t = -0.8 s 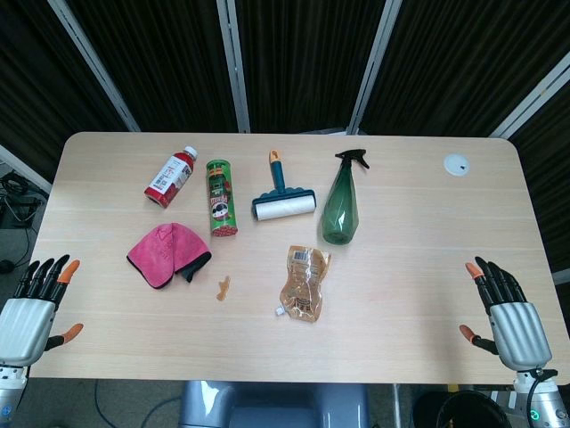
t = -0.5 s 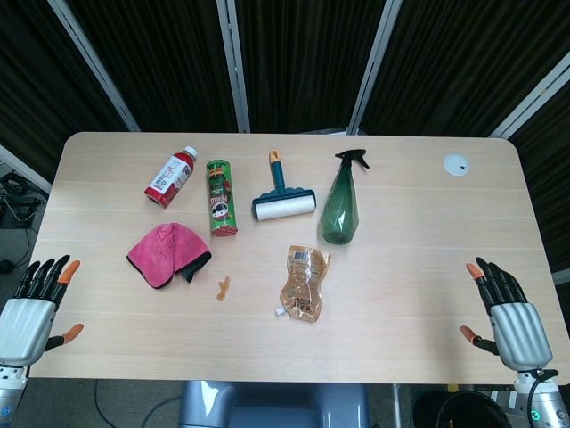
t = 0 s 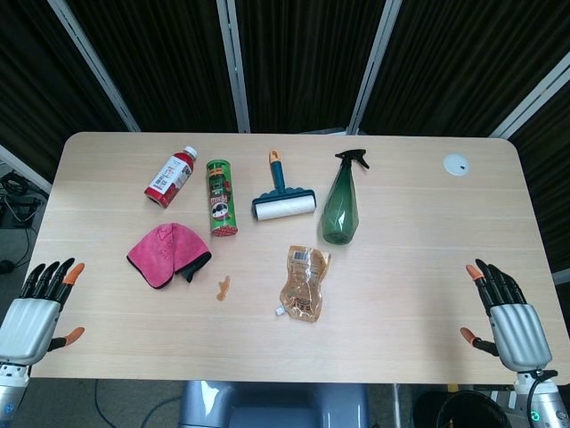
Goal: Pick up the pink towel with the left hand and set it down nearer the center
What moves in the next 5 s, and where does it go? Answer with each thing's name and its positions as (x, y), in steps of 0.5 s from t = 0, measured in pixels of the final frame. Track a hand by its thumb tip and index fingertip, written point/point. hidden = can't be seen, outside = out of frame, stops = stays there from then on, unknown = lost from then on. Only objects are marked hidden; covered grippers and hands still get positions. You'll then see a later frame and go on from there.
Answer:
pink towel: (169, 254) (169, 254) (171, 255) (174, 258) (185, 268) (223, 269) (256, 299) (250, 303) (212, 283) (173, 263) (197, 254)
left hand: (83, 329)/(83, 265) (113, 298)/(123, 237) (139, 283)/(151, 230) (161, 272)/(175, 230) (175, 273)/(184, 249) (210, 276)/(218, 251) (243, 304)/(254, 278) (236, 309)/(248, 283) (198, 290)/(209, 264) (158, 272)/(165, 246) (182, 264)/(189, 238)
right hand: (462, 329)/(468, 266) (463, 330)/(471, 266) (464, 328)/(474, 264) (465, 327)/(476, 263) (465, 326)/(477, 262) (465, 326)/(477, 262) (465, 326)/(478, 261) (465, 326)/(478, 262) (464, 327)/(476, 263) stops

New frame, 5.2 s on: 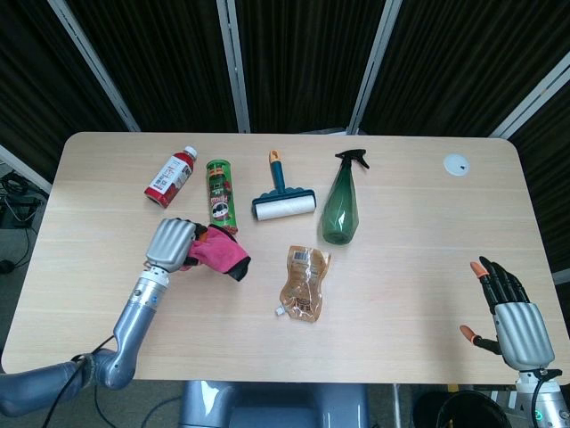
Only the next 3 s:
pink towel: (212, 251) (253, 285) (215, 270) (179, 258) (189, 254) (219, 282) (219, 285)
left hand: (198, 262)/(205, 235) (238, 292)/(246, 268) (201, 280)/(208, 255) (166, 268)/(171, 244) (175, 265)/(180, 240) (207, 287)/(216, 251) (198, 284)/(210, 227)

